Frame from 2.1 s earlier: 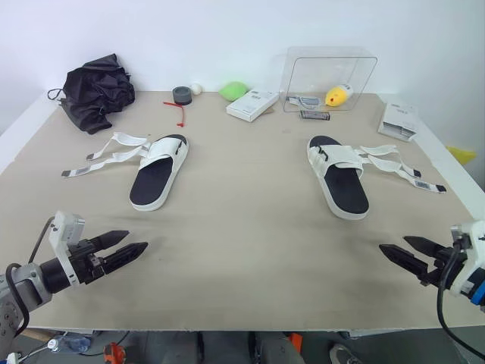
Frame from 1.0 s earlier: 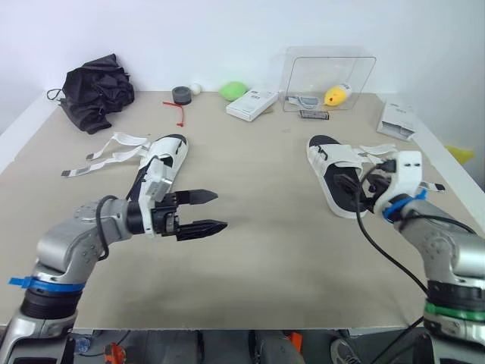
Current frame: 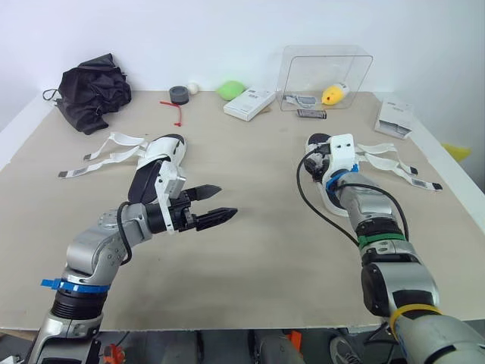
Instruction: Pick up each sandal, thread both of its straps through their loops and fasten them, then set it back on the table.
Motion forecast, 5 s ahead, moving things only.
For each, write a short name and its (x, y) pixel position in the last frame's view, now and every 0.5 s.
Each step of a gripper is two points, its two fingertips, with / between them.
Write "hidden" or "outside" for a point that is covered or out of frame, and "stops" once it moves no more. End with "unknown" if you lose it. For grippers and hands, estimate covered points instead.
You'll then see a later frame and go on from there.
white and black strapped sandal: (338, 176) (318, 181) (295, 196) (281, 212) (266, 228) (262, 233) (262, 233) (262, 234) stops
left gripper: (222, 188)/(238, 210) (217, 188)/(230, 211) (212, 191)/(221, 216) (207, 197)/(215, 222) (203, 203)/(209, 228) (211, 214)/(214, 232) (223, 226)/(222, 237) (228, 233)/(226, 240) (229, 235)/(227, 242) stops
right gripper: (305, 161)/(324, 155) (292, 174)/(310, 166) (274, 198)/(291, 187) (266, 222)/(280, 208) (258, 247)/(268, 229) (255, 253)/(265, 235) (254, 253)/(265, 234) (254, 253)/(264, 235) (254, 256)/(266, 237) (266, 256)/(276, 231) (291, 196)/(293, 179)

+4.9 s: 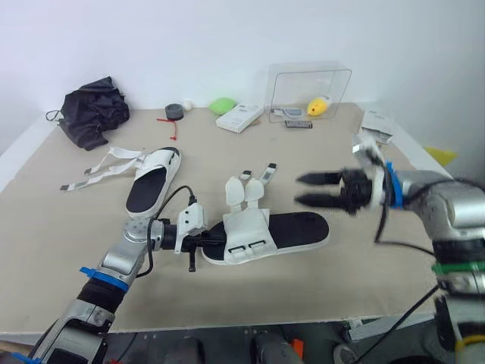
white and black strapped sandal: (262, 237) (266, 237) (265, 237) (264, 237) (264, 237) (264, 237) (264, 238) (266, 239) (268, 239) (271, 239) (273, 251)
right gripper: (294, 199)/(296, 179) (271, 175)/(274, 176) (262, 169)/(269, 175) (252, 164)/(264, 175) (248, 162)/(259, 173) (248, 164)/(254, 170) (247, 169)/(250, 171) (250, 188)/(252, 189) (259, 208)/(261, 210) (268, 225)/(268, 229) (279, 261)/(279, 265)

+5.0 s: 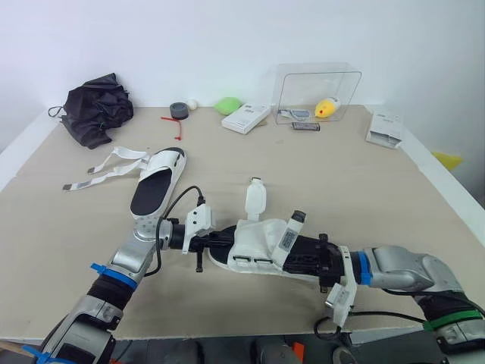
white and black strapped sandal: (273, 251) (276, 250) (277, 251) (280, 252) stops
right gripper: (279, 261)/(279, 265) (282, 225)/(283, 243) (300, 222)/(305, 245) (323, 224)/(328, 249) (308, 277)/(313, 274) (297, 318)/(303, 293) (309, 321)/(313, 296) (310, 321)/(315, 296) (297, 324)/(303, 302) (294, 279)/(297, 278) (275, 212)/(278, 214)

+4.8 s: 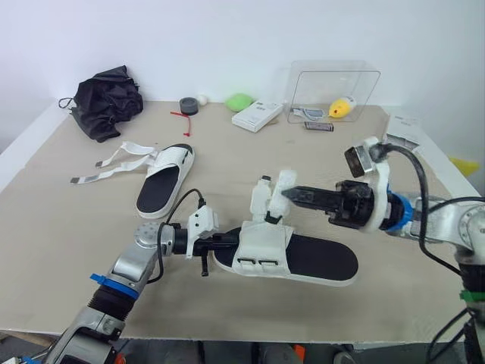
right gripper: (281, 193)/(284, 195) (265, 241)/(268, 242) (271, 224)/(274, 225) (268, 230)/(271, 231) (266, 236)/(269, 237) (266, 234)/(269, 236) (267, 236)/(270, 238) (268, 244)/(271, 245) (270, 260)/(274, 256) (272, 280)/(278, 270) (275, 301)/(282, 284)

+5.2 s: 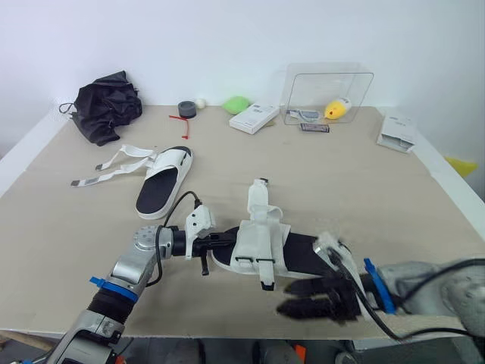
right gripper: (276, 309)/(283, 290) (264, 303)/(273, 285) (262, 297)/(266, 291) (263, 294)/(266, 291) (251, 241)/(254, 242) (247, 207)/(250, 208) (247, 198)/(250, 200) (246, 188)/(249, 191) (255, 193)/(258, 197) (265, 201)/(269, 206) (276, 209)/(280, 215)

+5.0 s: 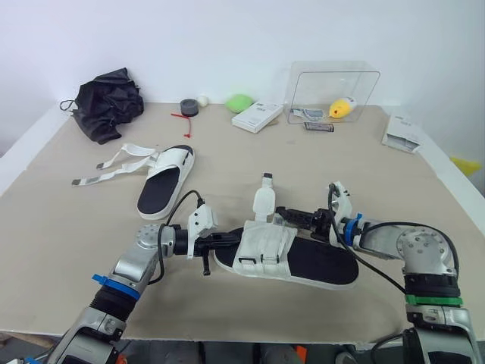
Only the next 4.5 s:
right gripper: (276, 209)/(280, 215) (293, 175)/(298, 182) (266, 189)/(270, 190) (250, 179)/(255, 181) (249, 175)/(253, 177) (247, 172)/(251, 174) (246, 181)/(249, 183) (246, 231)/(248, 235) (259, 220)/(264, 245) (284, 270)/(287, 246)

